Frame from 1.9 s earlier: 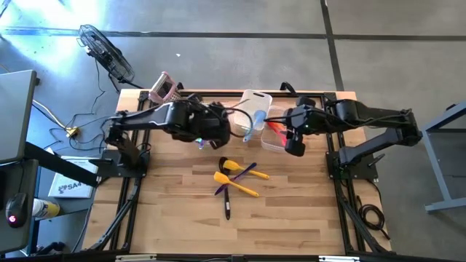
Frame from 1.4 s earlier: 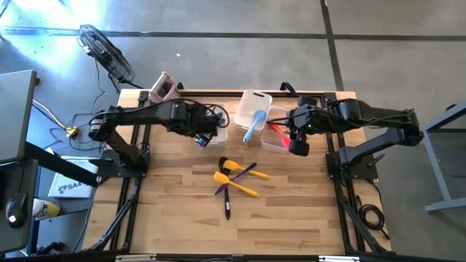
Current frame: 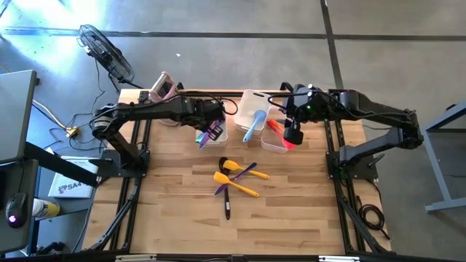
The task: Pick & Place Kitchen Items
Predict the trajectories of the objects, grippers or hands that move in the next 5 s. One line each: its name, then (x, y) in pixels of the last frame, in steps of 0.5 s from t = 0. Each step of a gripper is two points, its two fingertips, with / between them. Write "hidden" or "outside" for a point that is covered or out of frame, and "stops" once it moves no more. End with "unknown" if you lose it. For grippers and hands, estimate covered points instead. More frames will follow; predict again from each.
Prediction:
robot's left gripper: (206, 122)/(206, 122) (206, 124)/(206, 124) (205, 127)/(206, 127) (202, 128)/(207, 132) (204, 151)/(208, 154) (201, 135)/(206, 139) (222, 152)/(223, 159) (235, 168)/(233, 175) (237, 180)/(234, 186) (243, 179)/(240, 184) (244, 181)/(241, 187)
robot's right gripper: (277, 121)/(279, 111) (276, 122)/(278, 112) (277, 125)/(279, 115) (278, 125)/(279, 116) (278, 125)/(279, 115) (277, 127)/(279, 117) (281, 137)/(281, 128) (284, 150)/(283, 141) (286, 166)/(287, 156) (290, 175)/(291, 165) (290, 176)/(292, 166)

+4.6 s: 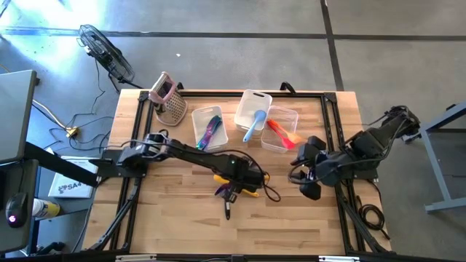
yellow silicone spatula: (235, 184) (235, 184) (235, 184) (235, 184) (235, 184) (235, 184) (235, 182) (235, 176) (237, 161) (246, 149) (265, 153)
robot's left gripper: (243, 179)/(240, 185) (244, 182)/(241, 188) (242, 185)/(239, 190) (242, 185)/(239, 191) (239, 186)/(237, 191) (238, 189)/(237, 190) (238, 187)/(237, 188) (238, 180)/(237, 181) (234, 162)/(234, 163) (243, 148)/(242, 149) (266, 156)/(266, 158)
robot's right gripper: (290, 175)/(292, 165) (290, 176)/(292, 166) (290, 174)/(292, 164) (290, 173)/(292, 163) (289, 172)/(291, 162) (289, 171)/(291, 161) (288, 170)/(291, 159) (289, 163)/(292, 153) (307, 159)/(310, 150) (304, 148)/(308, 138) (293, 156)/(298, 143)

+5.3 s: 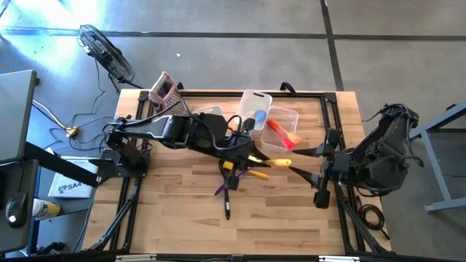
yellow silicone spatula: (268, 161) (273, 167) (274, 170) (276, 171) (277, 170) (277, 170) (278, 166) (303, 137) (317, 118) (305, 118) (279, 118)
robot's left gripper: (271, 163)/(271, 165) (279, 171)/(278, 173) (280, 174)/(280, 176) (282, 175)/(282, 177) (282, 174)/(282, 176) (282, 171)/(281, 173) (285, 159)/(283, 169) (275, 140)/(276, 155) (261, 139)/(263, 152) (247, 111)/(250, 124) (229, 101)/(233, 113)
robot's right gripper: (291, 166)/(294, 152) (291, 171)/(292, 156) (291, 177)/(291, 161) (289, 184)/(289, 167) (281, 181)/(280, 166) (276, 173)/(275, 171) (277, 170)/(277, 168) (297, 147)/(297, 146) (319, 115)/(319, 114) (305, 112)/(306, 111) (271, 114)/(271, 113)

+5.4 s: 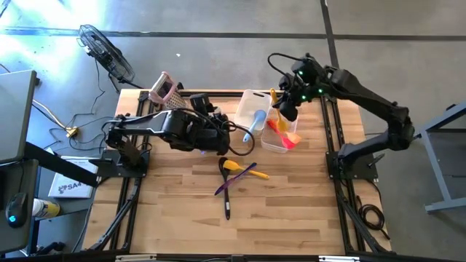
yellow silicone spatula: (278, 111) (287, 128) (291, 132) (290, 132) (290, 132) stops
robot's left gripper: (216, 107)/(219, 120) (215, 105)/(218, 117) (216, 109)/(218, 121) (215, 107)/(218, 120) (215, 107)/(218, 120) (216, 111)/(219, 124) (216, 111)/(219, 124) (216, 112)/(219, 124) (216, 112)/(219, 124) (216, 122)/(220, 133) (215, 142)/(220, 153)
robot's right gripper: (272, 106)/(272, 106) (278, 123)/(278, 123) (283, 125)/(283, 124) (287, 129)/(288, 128) (287, 129)/(287, 128) (283, 127)/(285, 126) (278, 127)/(283, 122) (277, 122)/(282, 117) (283, 118)/(286, 112) (289, 125)/(291, 118) (299, 132)/(298, 123)

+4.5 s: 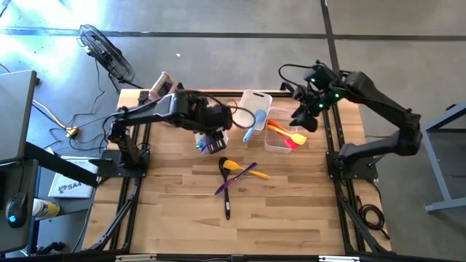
robot's left gripper: (216, 122)/(220, 133) (215, 142)/(220, 153) (223, 163)/(228, 175) (232, 168)/(235, 181) (224, 172)/(223, 186) (217, 167)/(215, 182) (220, 164)/(217, 179) (219, 167)/(216, 182) (215, 171)/(212, 186) (210, 179)/(205, 192) (200, 184)/(195, 198)
robot's right gripper: (289, 125)/(291, 118) (299, 132)/(298, 123) (315, 148)/(310, 138) (340, 162)/(331, 152) (333, 148)/(326, 139) (309, 173)/(301, 167) (317, 204)/(303, 192) (300, 191)/(296, 178) (284, 197)/(283, 185) (274, 193)/(274, 181) (259, 190)/(259, 180)

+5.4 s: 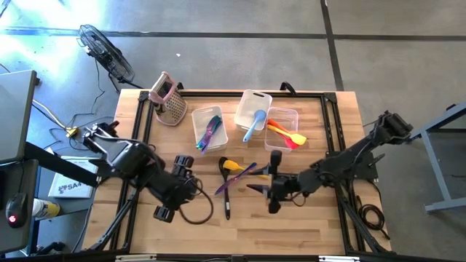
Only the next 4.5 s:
robot's left gripper: (194, 188)/(189, 202) (188, 193)/(184, 208) (188, 194)/(188, 209) (198, 191)/(200, 206) (202, 196)/(204, 211) (205, 201)/(209, 215) (206, 205)/(209, 219) (206, 205)/(209, 219) (206, 203)/(209, 217) (207, 199)/(211, 214)
robot's right gripper: (248, 186)/(248, 175) (244, 182)/(245, 171) (238, 177)/(238, 167) (244, 181)/(242, 173) (237, 186)/(235, 178) (240, 177)/(236, 170) (241, 183)/(237, 176) (240, 182)/(236, 175) (239, 181)/(236, 176) (241, 180)/(240, 178)

